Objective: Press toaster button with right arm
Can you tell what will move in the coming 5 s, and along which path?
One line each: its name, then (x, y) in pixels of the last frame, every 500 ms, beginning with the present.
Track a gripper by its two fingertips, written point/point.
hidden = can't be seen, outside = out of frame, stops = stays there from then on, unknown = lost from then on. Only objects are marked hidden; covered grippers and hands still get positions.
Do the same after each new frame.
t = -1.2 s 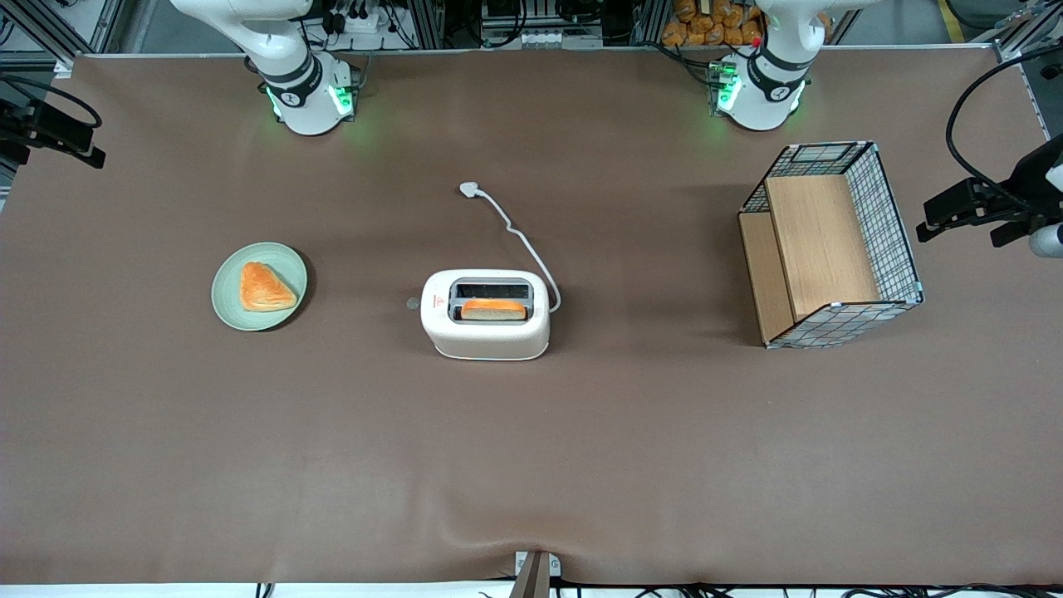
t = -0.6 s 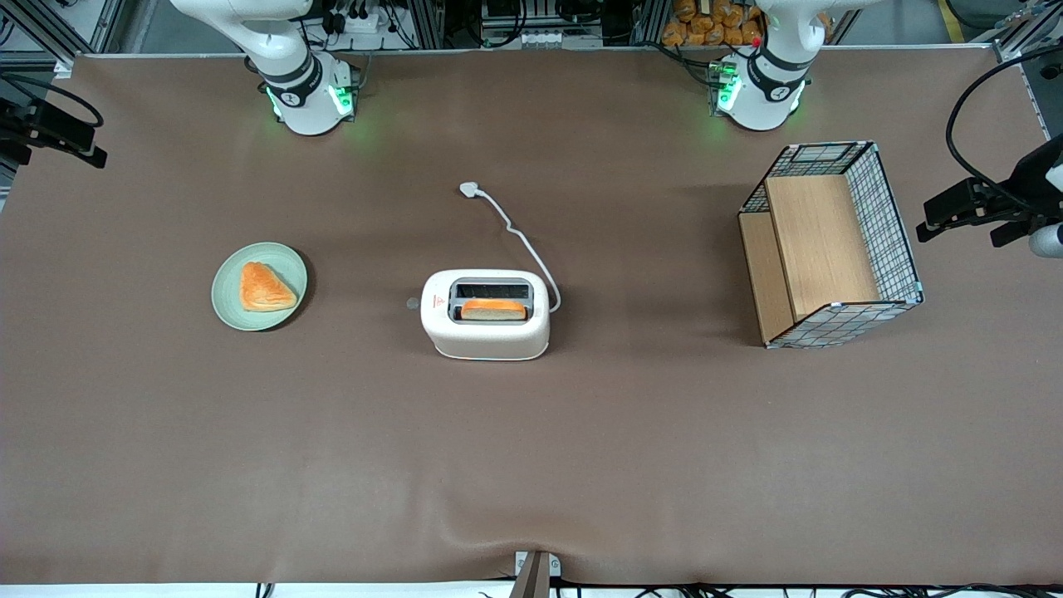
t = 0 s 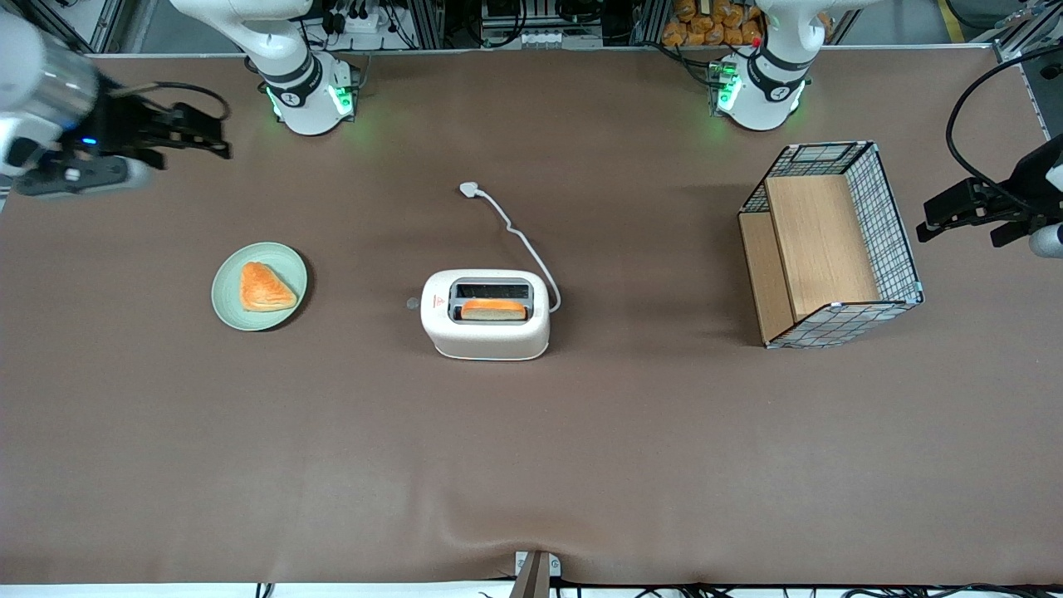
gripper: (174, 163)/(233, 152) (264, 196)/(312, 188) (321, 239)/(356, 235) (378, 270)/(380, 270) (400, 292)/(400, 292) (409, 297)/(410, 297) (413, 304)/(414, 304) (417, 311)/(418, 311) (418, 314)/(419, 314) (417, 312)/(417, 312) (390, 299)/(390, 299)

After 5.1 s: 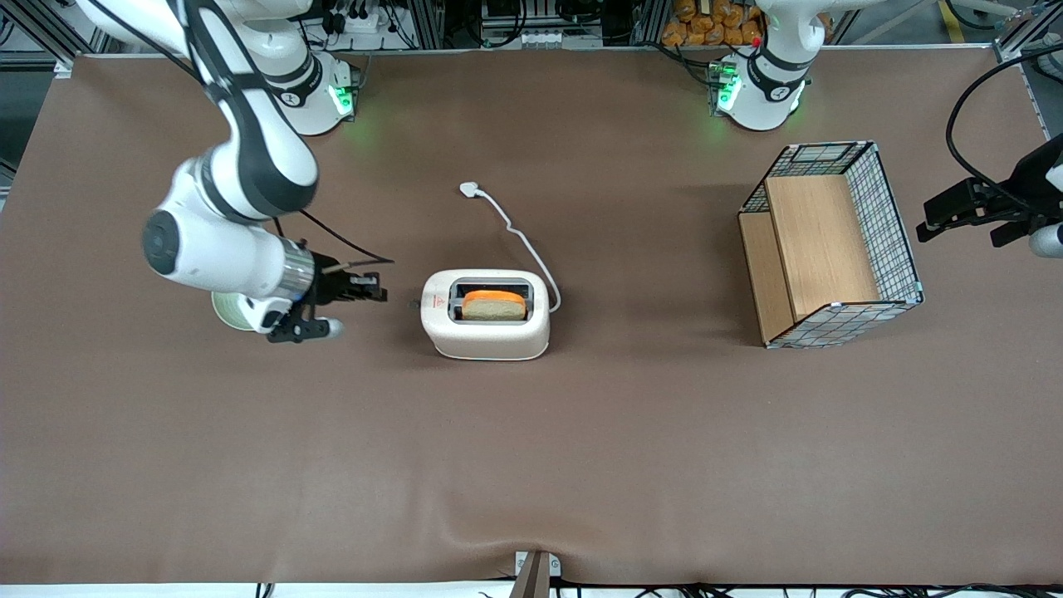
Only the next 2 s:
gripper: (386, 296)/(386, 296) (296, 275)/(315, 273) (163, 254)/(216, 251) (80, 208)/(144, 209) (45, 184)/(111, 187)

